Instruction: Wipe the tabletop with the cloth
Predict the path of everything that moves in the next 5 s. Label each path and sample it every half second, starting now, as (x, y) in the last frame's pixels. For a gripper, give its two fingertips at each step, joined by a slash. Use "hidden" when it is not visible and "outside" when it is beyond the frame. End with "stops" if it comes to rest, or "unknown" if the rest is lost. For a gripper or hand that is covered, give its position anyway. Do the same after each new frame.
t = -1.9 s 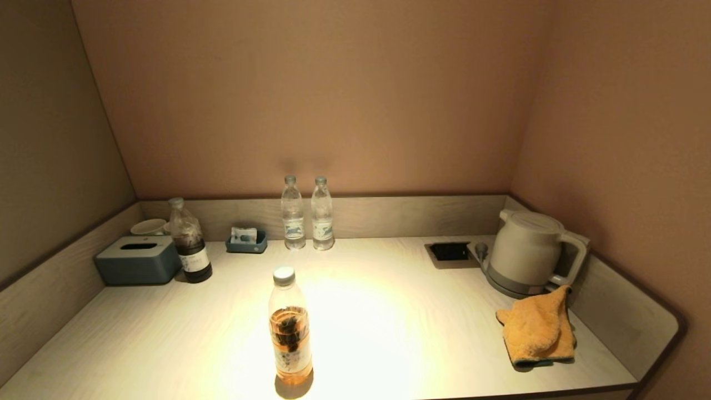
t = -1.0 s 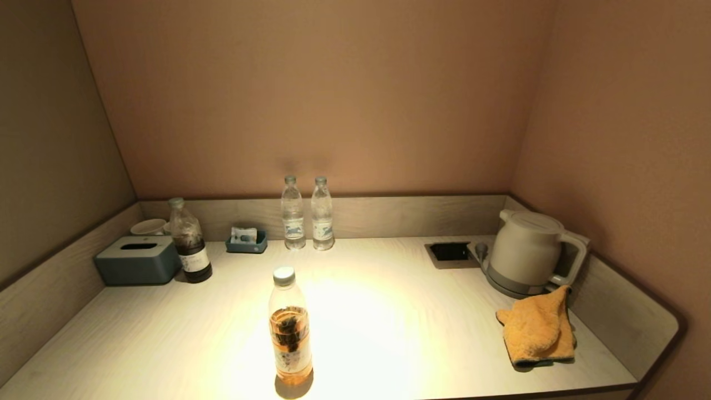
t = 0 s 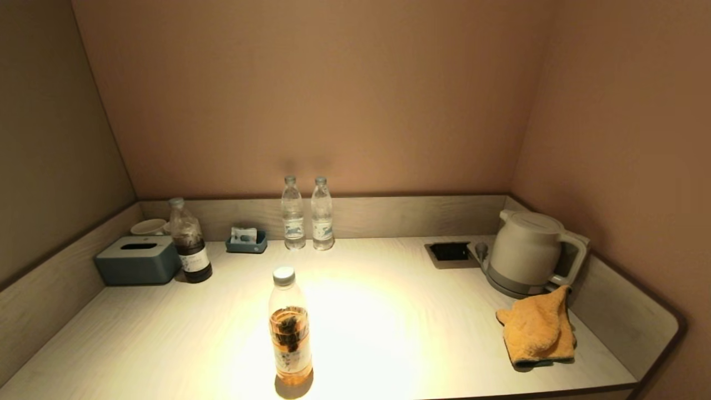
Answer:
robot's right gripper: outside (684, 340)/(684, 339) (533, 279)/(533, 279) (417, 271)/(417, 270) (367, 277)/(367, 277) (342, 294)/(342, 294) (307, 308)/(329, 289) (280, 328)/(313, 294) (260, 329)/(297, 287) (255, 335)/(291, 291) (250, 337)/(287, 293)

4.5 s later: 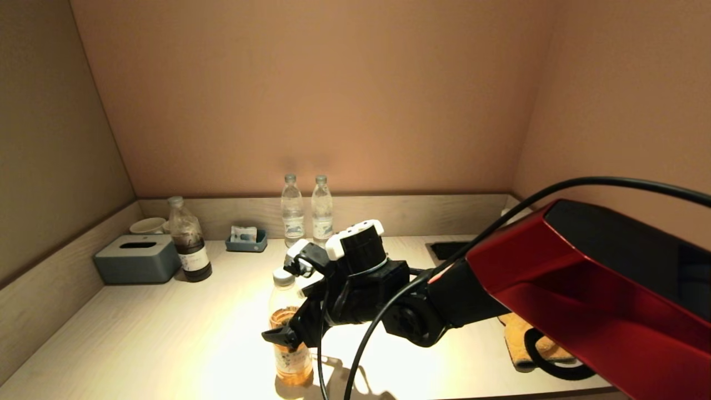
amber tea bottle: (290, 330) (289, 329) (288, 328) (289, 321) (305, 279) (357, 228) (424, 209) (431, 219) (437, 227) (437, 231) (437, 236)
robot's right gripper: (255, 334)/(292, 290) (250, 336)/(287, 293) (258, 327)/(277, 304) (260, 325)/(278, 303) (282, 266)/(302, 249) (350, 204)/(369, 195) (408, 193)/(427, 189) (420, 206)/(439, 202) (423, 208)/(443, 206) (427, 211)/(446, 209) (427, 215)/(445, 214)

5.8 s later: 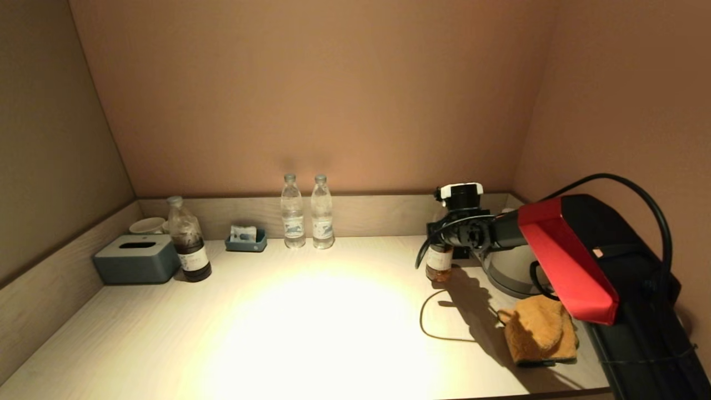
robot's right gripper: (424, 223)/(443, 222) (419, 224)/(447, 222) (416, 221)/(450, 218) (415, 207)/(454, 205) (408, 181)/(456, 175) (418, 169)/(478, 158) (453, 184)/(490, 176) (476, 193)/(476, 193) (492, 250)/(493, 250) (523, 267)/(523, 267) (521, 283)/(521, 283)

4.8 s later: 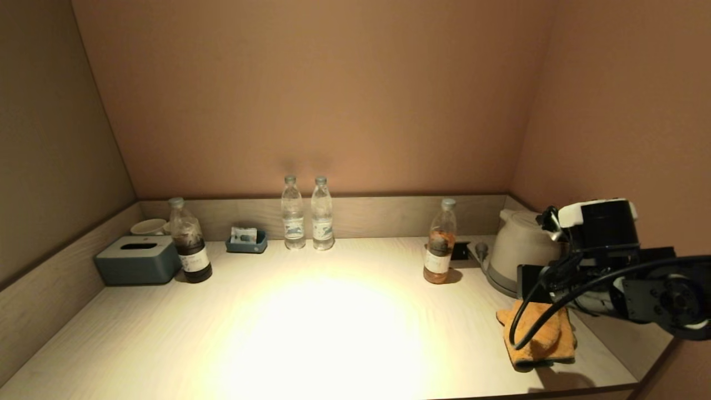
orange cloth: (538, 329) (538, 329) (538, 329) (538, 329) (538, 330) (538, 331) (521, 323) (460, 295) (408, 278) (353, 282) (334, 290)
robot's right gripper: (520, 275)/(521, 275) (520, 288)/(530, 289) (507, 295)/(544, 303) (504, 304)/(552, 315) (505, 313)/(555, 326) (516, 321)/(540, 327) (526, 315)/(527, 315) (474, 272)/(475, 272) (410, 248)/(412, 248) (352, 255)/(354, 254) (329, 266)/(330, 265)

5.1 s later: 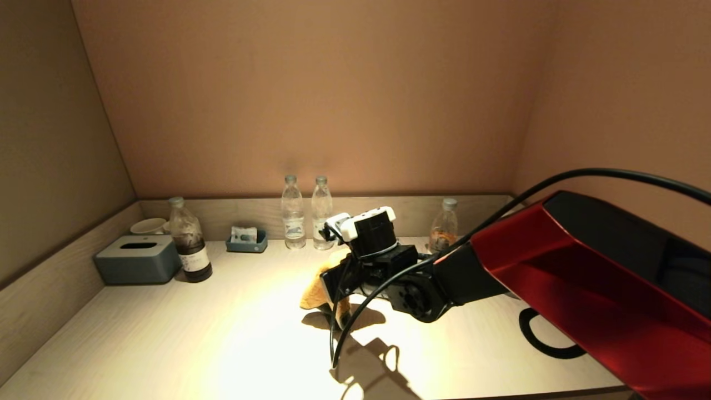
orange cloth: (330, 292) (314, 305) (300, 314) (287, 323) (281, 331) (298, 331) (314, 331) (318, 323) (322, 316) (289, 331) (256, 346)
robot's right gripper: (324, 267)/(325, 267) (299, 279)/(300, 278) (278, 300)/(279, 299) (261, 306)/(262, 305) (254, 317)/(255, 316) (258, 325)/(259, 324) (297, 329)/(297, 328) (325, 312)/(326, 311) (300, 300)/(301, 300) (247, 311)/(248, 310) (222, 342)/(223, 341)

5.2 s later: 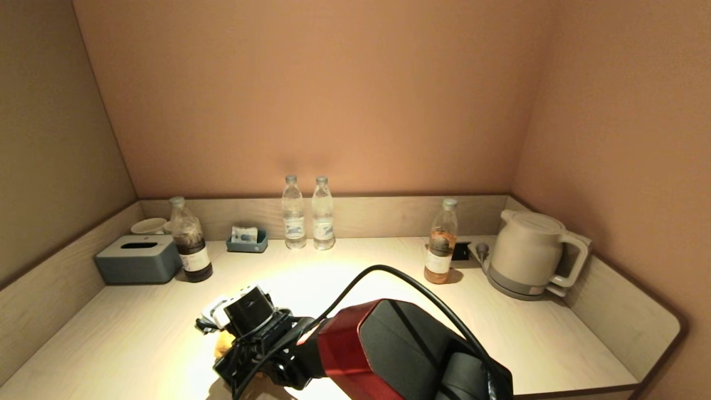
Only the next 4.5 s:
orange cloth: (243, 352) (282, 334) (316, 328) (330, 319) (321, 311) (296, 314) (272, 322) (274, 327) (291, 333) (327, 335)
robot's right gripper: (230, 343)/(231, 342) (279, 332)/(280, 331) (327, 330)/(328, 329) (350, 298)/(351, 298) (320, 286)/(321, 285) (276, 287)/(277, 287) (252, 308)/(253, 307) (256, 314)/(257, 313) (279, 338)/(280, 337) (325, 339)/(326, 338)

